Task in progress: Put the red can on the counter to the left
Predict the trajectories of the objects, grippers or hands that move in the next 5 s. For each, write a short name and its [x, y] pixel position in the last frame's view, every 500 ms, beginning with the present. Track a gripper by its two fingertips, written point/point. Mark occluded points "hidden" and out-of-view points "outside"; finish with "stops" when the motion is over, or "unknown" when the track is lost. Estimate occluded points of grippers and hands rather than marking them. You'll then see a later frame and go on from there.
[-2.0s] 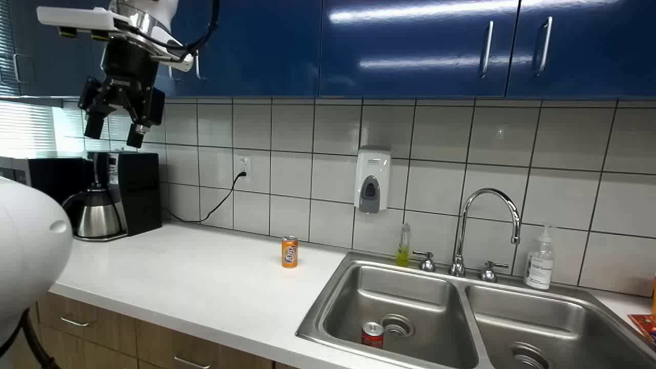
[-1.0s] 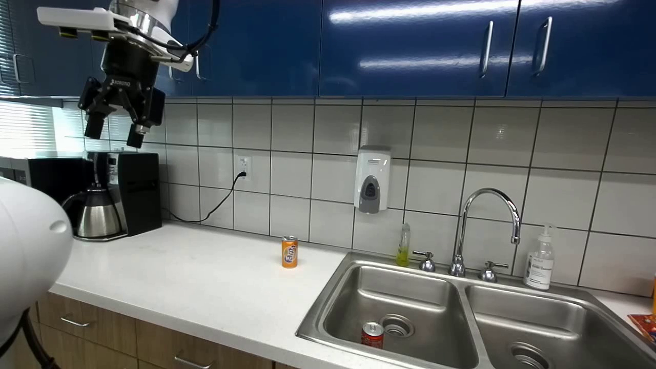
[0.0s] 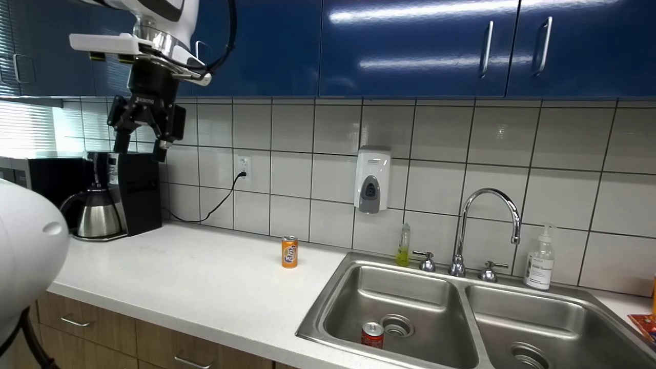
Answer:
gripper: [159, 161]/[121, 153] [210, 181]/[177, 173] [240, 197]/[210, 189] [259, 221]/[228, 212] [275, 244]/[245, 233] [307, 267]/[279, 254] [341, 273]/[313, 261] [364, 283]/[336, 272] [373, 300]/[344, 288] [377, 317]/[348, 304] [380, 331]/[352, 317]

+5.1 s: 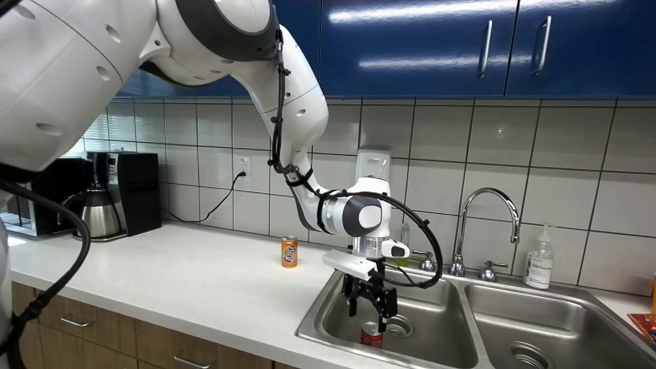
red soda can: [372, 339] [372, 339] [372, 339] [372, 339] [372, 339] [372, 339] [372, 339] [367, 328] [359, 308] [350, 287] [334, 274]
gripper: [382, 331]/[353, 317] [386, 331]/[358, 318] [388, 336]/[360, 324] [389, 341]/[361, 329] [388, 348]/[360, 335] [387, 349]/[362, 338] [382, 346]/[363, 337] [377, 335]/[359, 327] [367, 305]/[350, 298] [360, 287]/[342, 280] [345, 272]/[327, 266]

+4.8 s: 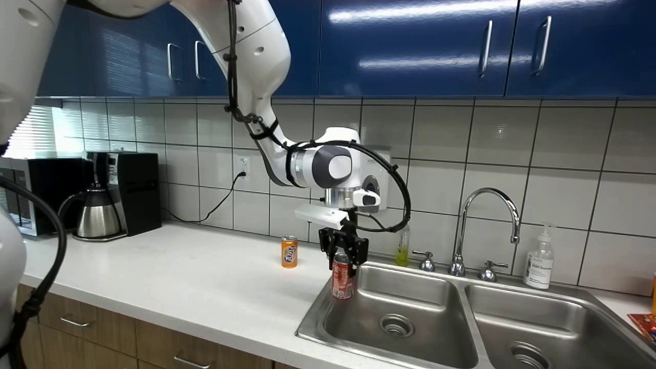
red soda can: [343, 277] [320, 271] [294, 272] [278, 276] [273, 282] [273, 287] [273, 292] stops
gripper: [353, 277]/[334, 270] [331, 269]/[312, 264] [301, 270]/[283, 265] [287, 273]/[268, 269] [283, 281]/[264, 276] [282, 287]/[262, 282] [283, 290]/[264, 286] [284, 291]/[264, 287] [288, 288]/[260, 283] [288, 269]/[259, 264] [279, 258]/[249, 253]

